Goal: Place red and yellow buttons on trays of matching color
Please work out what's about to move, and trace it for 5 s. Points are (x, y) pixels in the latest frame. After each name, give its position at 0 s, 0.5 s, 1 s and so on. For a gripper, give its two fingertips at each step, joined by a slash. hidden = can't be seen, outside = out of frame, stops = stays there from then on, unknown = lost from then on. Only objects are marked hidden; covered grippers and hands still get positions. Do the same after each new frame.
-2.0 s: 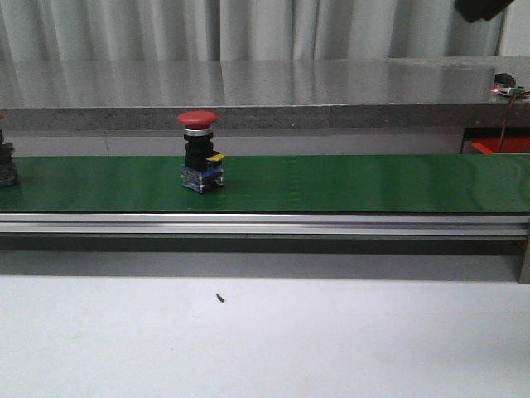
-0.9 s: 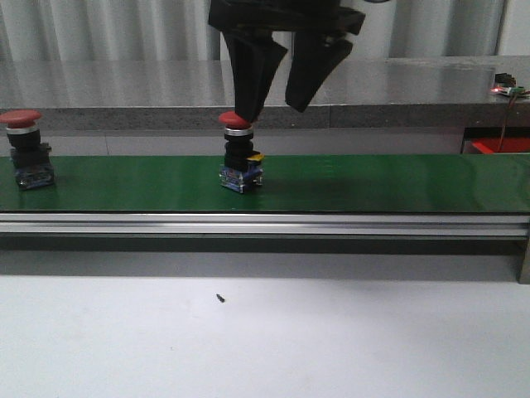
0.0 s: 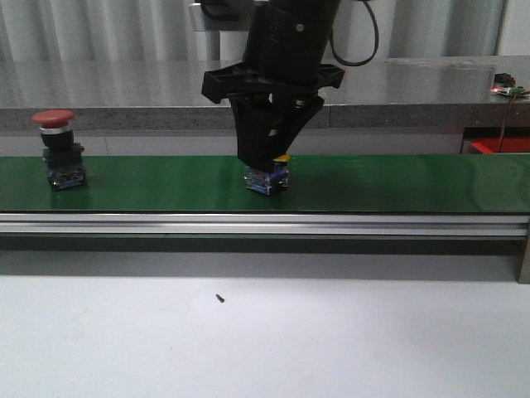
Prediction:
red button with yellow tab: (267, 153) (341, 86) (527, 68) hidden hidden hidden hidden hidden hidden hidden hidden
red button with black body: (60, 149) (78, 149) (95, 149) (117, 149) (138, 149) (157, 149) (177, 149) (196, 149) (218, 149) (239, 149) (262, 149)
robot's right gripper: (253, 160)/(278, 155) (330, 91)/(355, 89) outside outside outside outside outside outside outside outside/(495, 1) (304, 11)/(350, 16)

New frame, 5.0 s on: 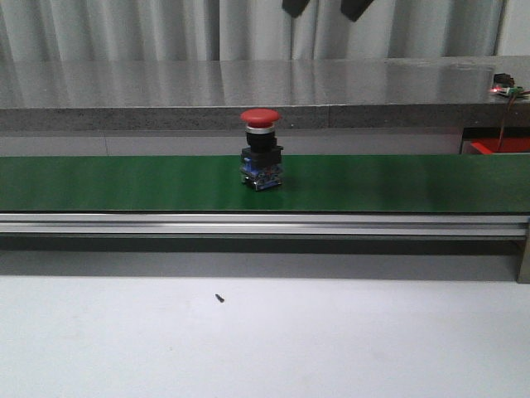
red button with black body: (262, 149) (280, 149) (297, 149) (299, 147) (352, 68) hidden hidden hidden hidden hidden hidden
robot's right gripper: (304, 11)/(350, 16) (284, 78)/(331, 81) (279, 143)/(324, 142) (287, 162)/(314, 161) (334, 88)/(361, 88) (519, 42)/outside outside outside outside outside outside

